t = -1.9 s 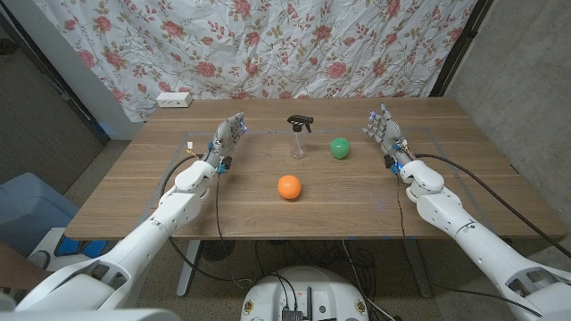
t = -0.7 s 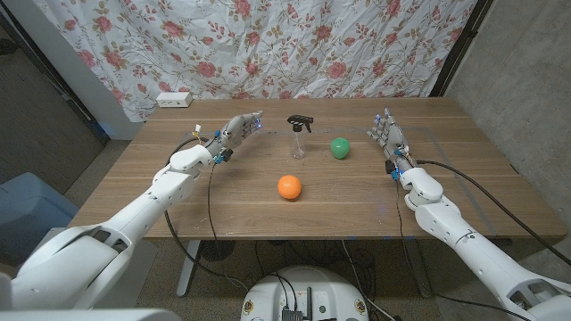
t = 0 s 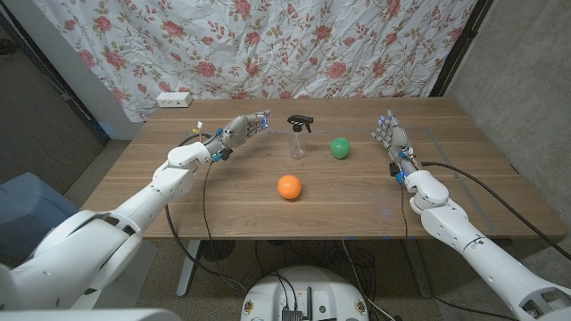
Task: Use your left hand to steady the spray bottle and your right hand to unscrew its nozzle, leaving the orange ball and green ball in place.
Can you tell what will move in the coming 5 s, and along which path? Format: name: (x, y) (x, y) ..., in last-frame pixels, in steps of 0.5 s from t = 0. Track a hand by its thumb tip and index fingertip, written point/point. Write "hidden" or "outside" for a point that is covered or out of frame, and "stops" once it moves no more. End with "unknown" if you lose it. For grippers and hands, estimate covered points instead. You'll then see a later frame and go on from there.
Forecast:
left robot hand: (265, 121)/(269, 111) (271, 126)/(276, 114) (277, 131)/(282, 118) (283, 135)/(287, 121) (288, 138)/(290, 123) (293, 140)/(293, 126) (295, 143)/(295, 129) (297, 145)/(296, 133) (299, 146)/(299, 135) stops
right robot hand: (372, 135)/(390, 111) (374, 133)/(391, 109) (375, 131)/(392, 108) (377, 130)/(394, 107) (377, 132)/(395, 109) (377, 133)/(396, 110) (379, 134)/(398, 111) (380, 135)/(401, 112) stops

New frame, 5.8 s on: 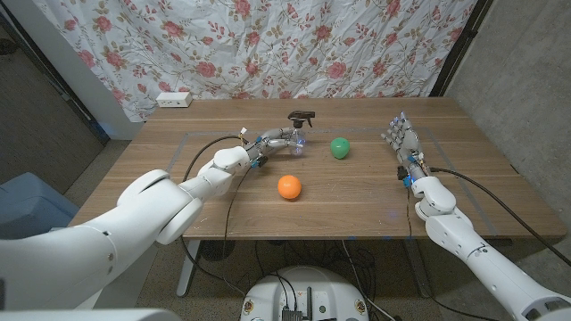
right robot hand: (382, 135)/(402, 112) (378, 131)/(396, 108) (375, 124)/(388, 101) (373, 118)/(381, 96) (372, 115)/(376, 95) (373, 113)/(369, 95) (366, 108)/(361, 95) (350, 106)/(355, 91) (342, 112)/(345, 93) (334, 116)/(334, 95) (330, 121)/(327, 99)

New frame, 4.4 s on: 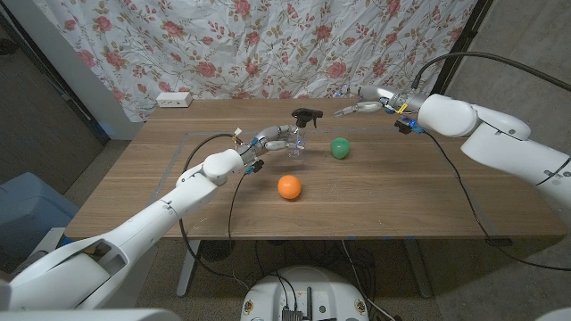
right robot hand: (335, 115)/(335, 95) (330, 120)/(327, 98) (328, 123)/(325, 103) (327, 125)/(322, 108) (324, 128)/(319, 112) (322, 127)/(317, 114) (321, 127)/(317, 115) (319, 126)/(315, 116) (319, 125)/(314, 116) (321, 122)/(313, 116) (322, 120)/(312, 115)

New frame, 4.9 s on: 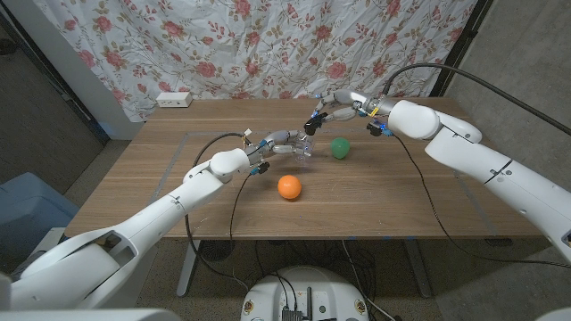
right robot hand: (322, 120)/(312, 116) (323, 118)/(313, 113) (324, 116)/(313, 112) (324, 114)/(315, 111) (323, 112)/(316, 111) (327, 109)/(318, 105) (329, 105)/(321, 99) (326, 102)/(324, 98) (324, 100)/(326, 100) (322, 100)/(327, 106) (320, 103)/(327, 111)

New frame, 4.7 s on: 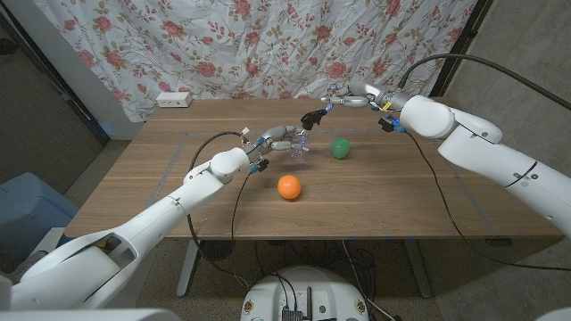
right robot hand: (321, 100)/(327, 109) (320, 104)/(327, 113) (316, 106)/(325, 115) (312, 105)/(322, 115) (307, 105)/(318, 113) (305, 106)/(317, 112) (303, 109)/(316, 112) (304, 113)/(314, 112) (306, 119)/(312, 110) (307, 122)/(313, 111) (310, 122)/(313, 110)

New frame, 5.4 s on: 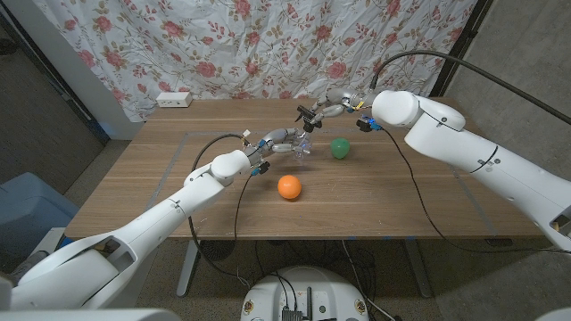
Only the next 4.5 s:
right robot hand: (311, 121)/(312, 110) (313, 121)/(310, 111) (315, 120)/(307, 113) (317, 119)/(308, 113) (320, 117)/(310, 110) (323, 112)/(315, 105) (323, 104)/(319, 98) (319, 98)/(321, 94) (315, 99)/(325, 93) (309, 104)/(324, 96)

